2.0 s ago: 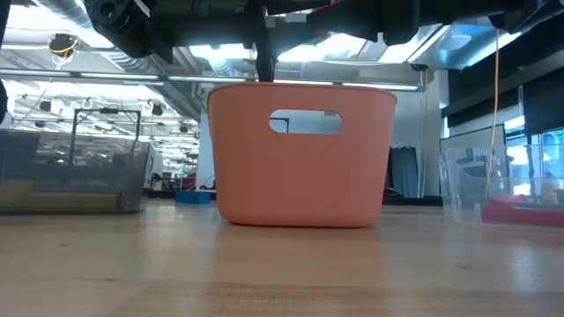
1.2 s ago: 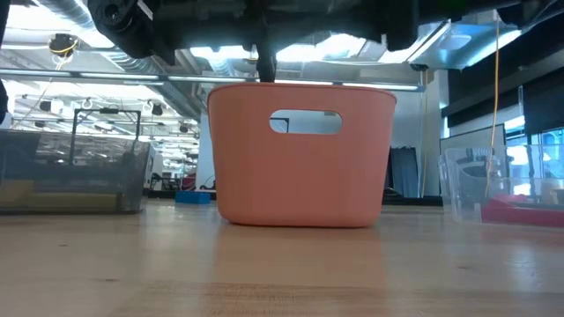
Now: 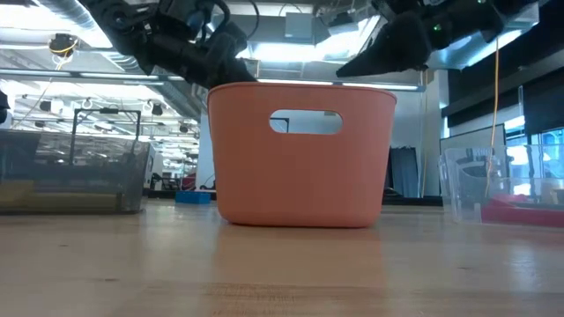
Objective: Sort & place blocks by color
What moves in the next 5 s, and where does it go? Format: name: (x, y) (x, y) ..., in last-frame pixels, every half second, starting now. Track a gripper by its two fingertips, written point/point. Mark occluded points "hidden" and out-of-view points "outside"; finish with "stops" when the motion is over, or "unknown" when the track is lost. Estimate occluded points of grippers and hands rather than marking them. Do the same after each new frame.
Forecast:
robot's left gripper: (274, 102)/(275, 99) (278, 95)/(278, 92) (286, 66)/(287, 53) (311, 43)/(305, 22) (319, 159)/(319, 159) (307, 187)/(307, 187) (308, 210)/(308, 210) (310, 165)/(310, 165) (308, 178)/(318, 171) (314, 193)/(334, 187) (311, 211)/(331, 208)
robot's right gripper: (338, 75)/(337, 76) (357, 106)/(353, 106) outside/(353, 13) outside outside/(358, 8) outside/(354, 15) stops

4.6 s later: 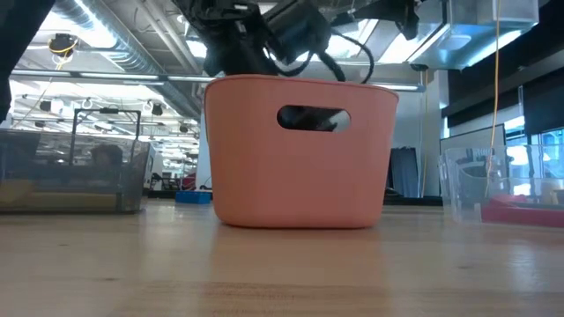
red block: hidden hidden hidden (302, 82) (370, 60) (452, 100) (476, 166) (485, 210) stops
robot's left gripper: (317, 194)/(338, 189) (311, 215)/(331, 212) (303, 197)/(311, 196) (304, 74)/(309, 66) (368, 67)/(375, 55) (481, 95)/(493, 83) (468, 108)/(496, 82) (366, 95)/(383, 78) (301, 19)/outside outside outside
robot's right gripper: outside/(353, 15) outside/(353, 15) outside outside outside outside outside outside outside outside outside

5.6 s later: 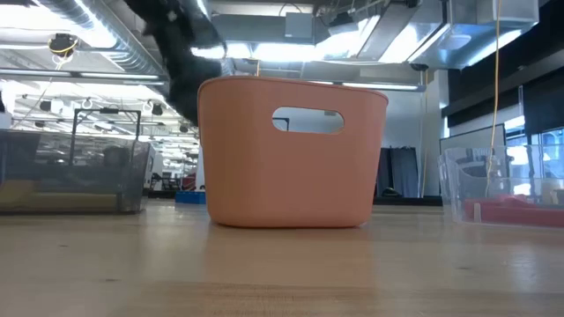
blue block: (193, 197) (193, 197) (193, 197) (189, 197) hidden hidden hidden hidden (288, 35) hidden hidden
robot's left gripper: (201, 121)/(211, 116) (201, 173)/(185, 174) (206, 195)/(187, 198) (193, 200)/(186, 201) (217, 123)/(220, 123) outside outside outside (292, 66)/(293, 57) (276, 188)/(277, 189) (275, 191)/(278, 187)

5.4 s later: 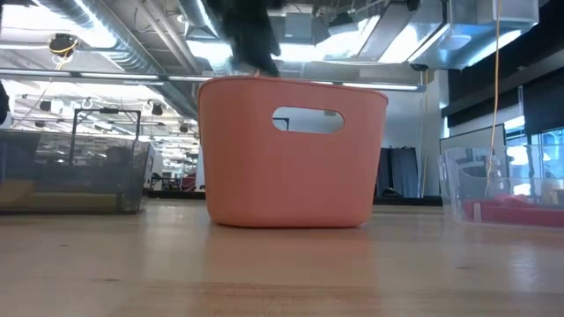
robot's left gripper: (279, 86)/(282, 71) outside outside stops
robot's right gripper: outside outside outside outside outside outside outside outside outside outside (559, 212)/outside

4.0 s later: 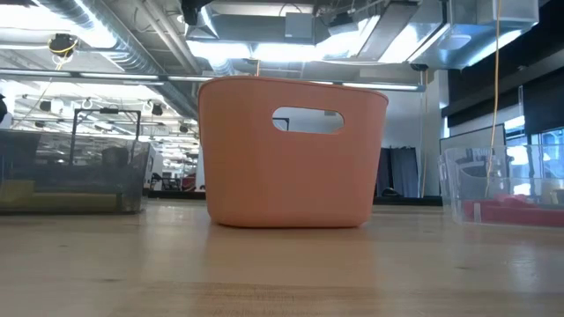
blue block: hidden hidden hidden (546, 228) (546, 228) (546, 228) (552, 227) (553, 227) (555, 193) (557, 167) hidden
robot's right gripper: outside outside (559, 212)/outside outside (548, 177)/outside (539, 215)/outside outside (555, 252)/outside (559, 251)/outside (518, 56)/(515, 81) outside

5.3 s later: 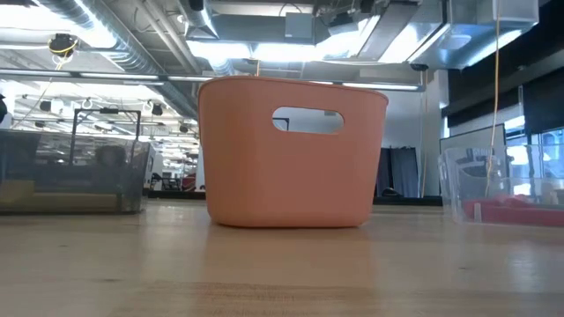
robot's right gripper: outside (294, 17)/(296, 34) (269, 128)/(276, 138) (263, 118)/(278, 140) (322, 11)/(323, 46) outside outside outside outside outside/(329, 5) outside/(329, 8)

